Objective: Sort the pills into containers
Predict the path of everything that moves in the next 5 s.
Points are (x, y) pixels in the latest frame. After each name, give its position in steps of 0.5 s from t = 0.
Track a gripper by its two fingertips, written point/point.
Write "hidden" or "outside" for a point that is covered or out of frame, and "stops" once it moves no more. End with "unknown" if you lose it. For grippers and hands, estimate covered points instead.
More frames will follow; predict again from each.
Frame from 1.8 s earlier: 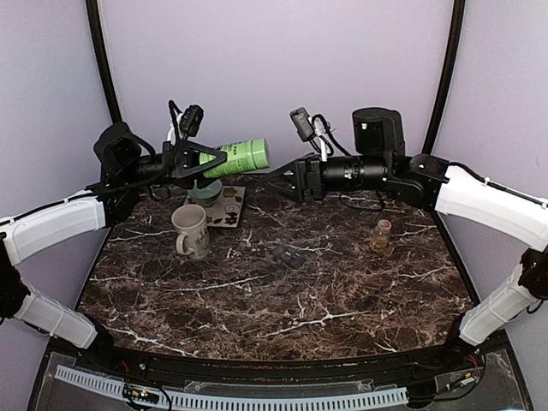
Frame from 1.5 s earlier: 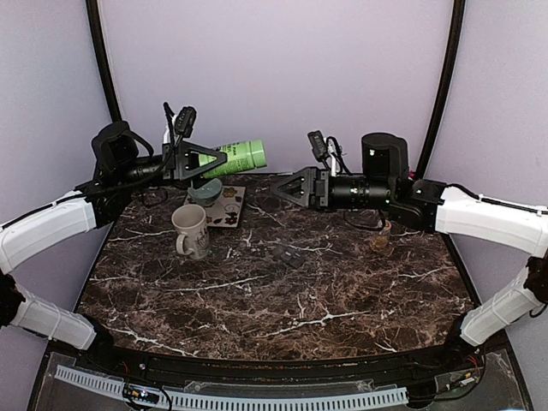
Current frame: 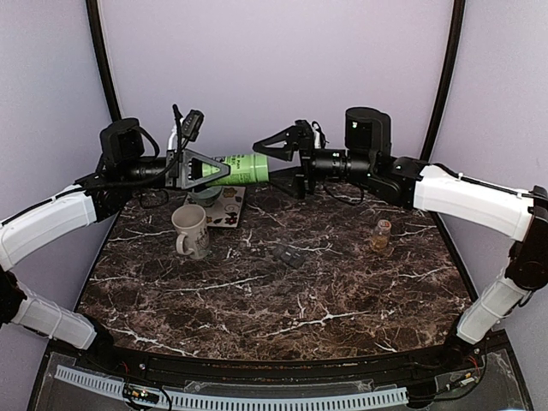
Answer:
green pill bottle: (234, 170) (235, 170) (237, 167) (239, 164) (237, 164) (237, 165) (238, 168) (243, 169) (247, 170) stops
green bottle cap: (261, 168) (262, 169) (265, 164) (266, 160) (265, 160) (265, 162) (265, 165) (270, 167) (273, 168) stops
robot's left gripper: (231, 173)/(227, 170) (232, 174)/(229, 171) (235, 171)/(230, 167) (238, 170)/(231, 161) (237, 172)/(229, 163) (237, 173)/(229, 164) (238, 175)/(230, 167) (241, 172)/(234, 166) (245, 175)/(239, 170) (246, 175)/(242, 171) (247, 171)/(242, 165)
robot's right gripper: (254, 148)/(263, 178) (253, 156)/(261, 179) (254, 156)/(261, 169) (259, 160)/(266, 160) (256, 162)/(265, 157) (255, 168)/(269, 159) (267, 172)/(280, 167) (281, 150)/(291, 172) (274, 150)/(282, 179) (267, 154)/(275, 178) (267, 157)/(274, 169)

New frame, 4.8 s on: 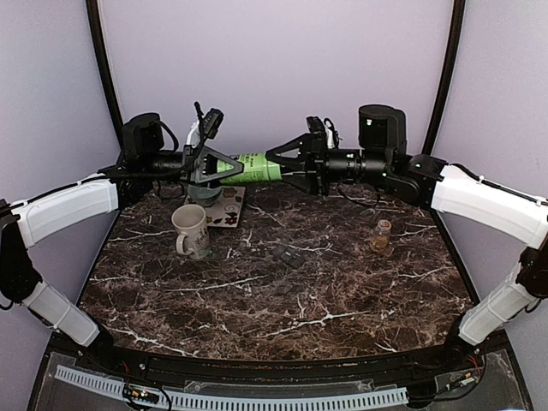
robot's right gripper: (267, 158)/(273, 173) (269, 163)/(276, 164) (271, 163)/(279, 158) (269, 166)/(281, 158) (268, 165)/(281, 159) (272, 158)/(285, 161) (286, 138)/(297, 162) (285, 144)/(295, 176) (276, 150)/(286, 183) (275, 165)/(281, 181) (275, 165)/(283, 175)

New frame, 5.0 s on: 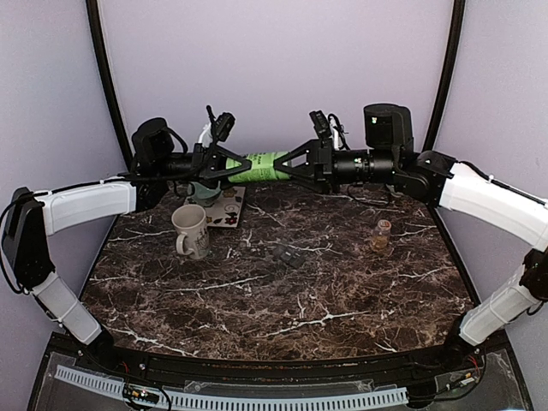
green pill bottle: (257, 167) (255, 171) (253, 177) (249, 189) (254, 213) (260, 230) (261, 238) (261, 243) (261, 247) stops
green bottle cap: (283, 165) (287, 163) (295, 164) (308, 171) (320, 184) (333, 192) (339, 196) (341, 197) stops
robot's left gripper: (255, 173)/(249, 166) (254, 177)/(246, 169) (253, 180)/(246, 171) (248, 194)/(244, 185) (251, 217)/(251, 210) (255, 233)/(258, 228) (256, 244)/(260, 240) (254, 250)/(260, 246) (253, 255)/(261, 250) (257, 252)/(264, 247) (257, 252)/(266, 247)
robot's right gripper: (275, 166)/(283, 175) (277, 174)/(285, 173) (289, 162)/(297, 159) (300, 177)/(309, 174) (311, 189)/(322, 186) (325, 197)/(336, 194) (331, 203)/(342, 200) (332, 202)/(343, 200) stops

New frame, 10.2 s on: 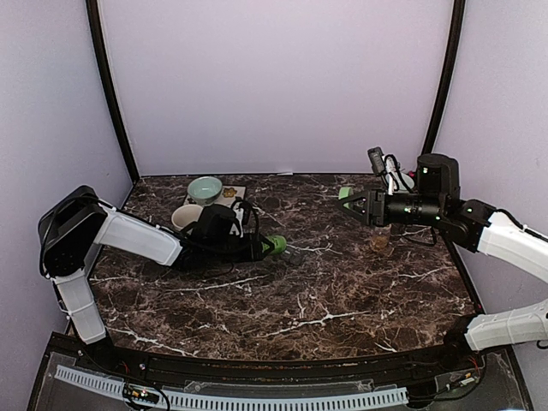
green pill bottle: (270, 245) (271, 244) (272, 243) (270, 246) (267, 249) (266, 246) (265, 239) (266, 232) (265, 215) (259, 205) (255, 202)
green bottle cap: (346, 199) (346, 198) (347, 198) (347, 198) (348, 198) (348, 199) (346, 201) (339, 205) (320, 199) (303, 191) (296, 195)
robot's left gripper: (259, 248)/(273, 246) (258, 247)/(272, 245) (259, 243)/(274, 242) (259, 245)/(274, 243) (256, 253)/(268, 251) (257, 248)/(269, 245) (256, 248)/(265, 244) (262, 235)/(265, 228) (267, 220)/(264, 212) (260, 211)/(250, 201) (257, 211)/(245, 200)
robot's right gripper: (339, 204)/(347, 202) (339, 203)/(347, 202) (339, 203)/(348, 202) (340, 203)/(348, 202) (340, 205)/(348, 204) (341, 205)/(349, 204) (340, 206)/(348, 205) (334, 217)/(341, 215) (315, 207)/(321, 203) (296, 201)/(302, 195) (291, 207)/(297, 200)

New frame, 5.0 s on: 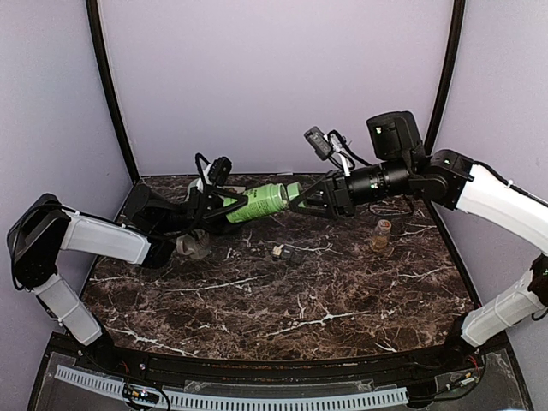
green pill bottle: (255, 202) (254, 201) (252, 199) (252, 199) (252, 198) (252, 196) (251, 192) (250, 187) (247, 182) (245, 178) (239, 175)
green bottle cap: (295, 195) (290, 195) (285, 190) (283, 189) (280, 189) (278, 188) (277, 184) (275, 178) (273, 174) (270, 170) (265, 168)
robot's left gripper: (257, 211)/(245, 200) (256, 209)/(244, 199) (255, 208)/(242, 198) (254, 208)/(242, 197) (255, 207)/(242, 197) (256, 207)/(243, 196) (255, 203)/(243, 192) (254, 195)/(242, 185) (252, 189)/(243, 183) (244, 184)/(240, 182) (234, 177)/(235, 179)
robot's right gripper: (291, 207)/(297, 200) (285, 209)/(291, 201) (282, 203)/(288, 196) (279, 201)/(286, 194) (276, 201)/(283, 194) (275, 202)/(282, 194) (271, 197)/(279, 189) (267, 187)/(276, 182) (265, 183)/(275, 186) (260, 173)/(269, 184) (255, 165)/(262, 182)

